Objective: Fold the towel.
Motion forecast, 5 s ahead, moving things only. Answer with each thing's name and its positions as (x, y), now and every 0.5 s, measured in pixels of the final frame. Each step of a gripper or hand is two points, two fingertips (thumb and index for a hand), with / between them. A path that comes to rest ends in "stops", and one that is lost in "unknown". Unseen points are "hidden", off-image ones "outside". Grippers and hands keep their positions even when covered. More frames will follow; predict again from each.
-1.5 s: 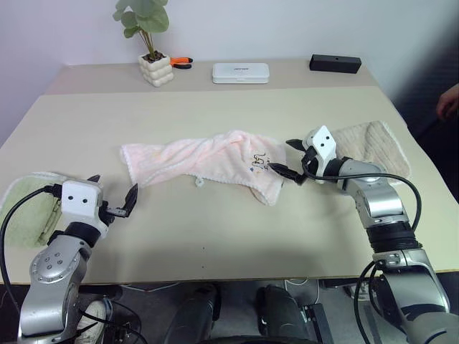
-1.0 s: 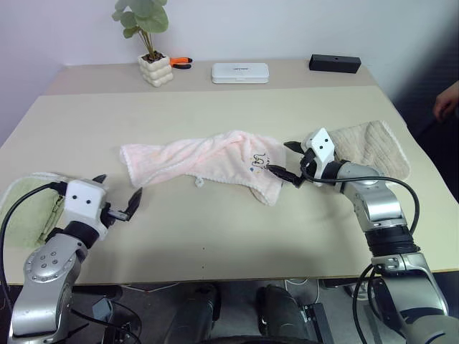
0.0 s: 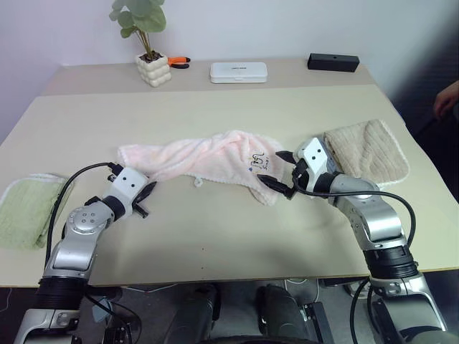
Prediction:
pink towel: (204, 162) (202, 163) (200, 165) (207, 173) (205, 179) (204, 179) (205, 180) (205, 180) (207, 179) (174, 77) (181, 119)
left gripper: (148, 177)/(156, 182) (147, 182)/(153, 186) (146, 188)/(151, 189) (140, 191)/(144, 193) (145, 190)/(149, 191) (147, 196)/(152, 198) (148, 197)/(153, 199) (149, 198)/(153, 200) (146, 196)/(150, 199) (47, 46)/(54, 47) (62, 106)/(69, 108)
right gripper: (275, 153)/(257, 175) (273, 145)/(260, 162) (271, 138)/(263, 148) (281, 155)/(278, 161) (281, 152)/(272, 166) (281, 157)/(271, 168) (282, 161)/(273, 173) (284, 166)/(275, 178) (283, 168)/(281, 171) (314, 33)/(311, 37) (306, 88)/(303, 93)
human hand: (443, 115)/(437, 120) (438, 113)/(432, 117) (433, 110)/(427, 114) (437, 113)/(432, 117) (430, 110)/(425, 114) (428, 110)/(423, 114) (430, 111)/(425, 115) (432, 112)/(427, 116) (430, 111)/(425, 116) (440, 96)/(435, 100) (438, 104)/(432, 108)

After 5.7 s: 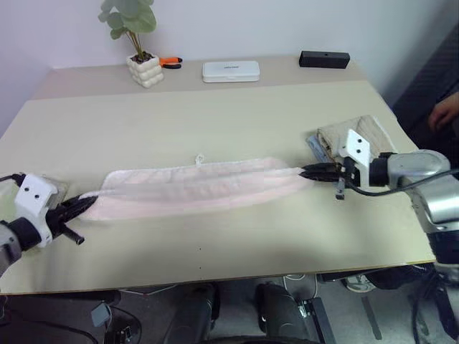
pink towel: (195, 190) (194, 186) (191, 184) (191, 184) (191, 184) (202, 182) (221, 178) (203, 182) stops
left gripper: (95, 196)/(98, 197) (94, 175)/(103, 178) (75, 170)/(99, 176) (116, 175)/(139, 186) (171, 184)/(190, 202) (195, 184)/(211, 205) (198, 176)/(215, 197) (197, 176)/(215, 196) (190, 180)/(210, 198) (175, 192)/(197, 204) (148, 199)/(165, 203)
right gripper: (301, 168)/(299, 173) (292, 153)/(287, 162) (298, 136)/(287, 156) (294, 147)/(287, 162) (279, 163)/(280, 172) (291, 166)/(293, 170) (302, 158)/(302, 161) (238, 181)/(233, 188) (234, 179)/(227, 188) (236, 173)/(232, 181) (229, 155)/(220, 183)
human hand: (438, 127)/(432, 130) outside (458, 118)/(455, 120) outside (446, 113)/(440, 118) (444, 116)/(438, 120) (445, 127)/(439, 133) (446, 131)/(438, 137) (451, 133)/(445, 139) (451, 131)/(445, 136) (441, 129)/(434, 134)

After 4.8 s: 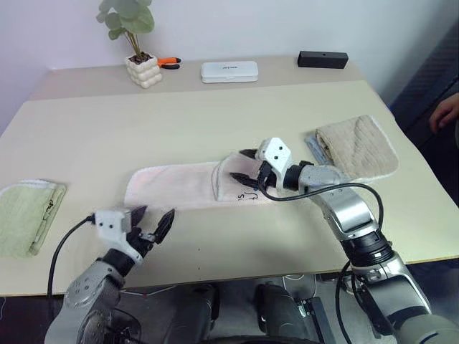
pink towel: (203, 183) (206, 183) (199, 181) (192, 178) (204, 178) (205, 181) (205, 182) (206, 182) (207, 183) (190, 183) (51, 185)
left gripper: (147, 206)/(174, 209) (150, 188)/(151, 193) (132, 183)/(134, 187) (164, 154)/(166, 156) (223, 178)/(226, 180) (170, 156)/(175, 159) (166, 159)/(169, 162) (172, 170)/(174, 174) (179, 181)/(179, 186) (172, 188)/(173, 191) (30, 194)/(33, 197)
right gripper: (239, 151)/(229, 173) (214, 161)/(207, 199) (214, 166)/(207, 205) (235, 165)/(226, 200) (243, 166)/(231, 199) (248, 159)/(242, 174) (235, 157)/(233, 169) (231, 165)/(228, 190) (228, 172)/(222, 211) stops
human hand: (440, 127)/(434, 133) (441, 132)/(435, 137) (443, 135)/(437, 141) (440, 133)/(433, 138) (437, 131)/(430, 136) (446, 126)/(440, 131) (447, 122)/(441, 127) (441, 116)/(435, 120) (435, 110)/(428, 113) (440, 130)/(435, 135) outside

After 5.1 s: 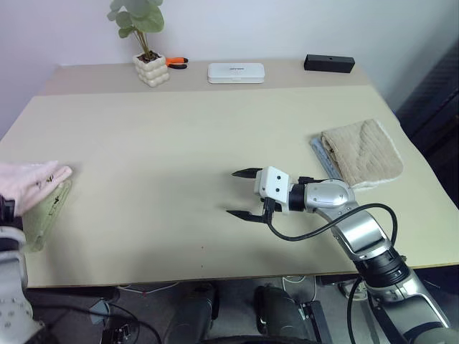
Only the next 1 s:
pink towel: (24, 186) (21, 199) (14, 209)
left gripper: (2, 195)/(5, 198) (42, 192)/(59, 197) (90, 169)/(123, 177)
right gripper: (232, 174)/(226, 211) (246, 161)/(238, 194) (267, 145)/(254, 173)

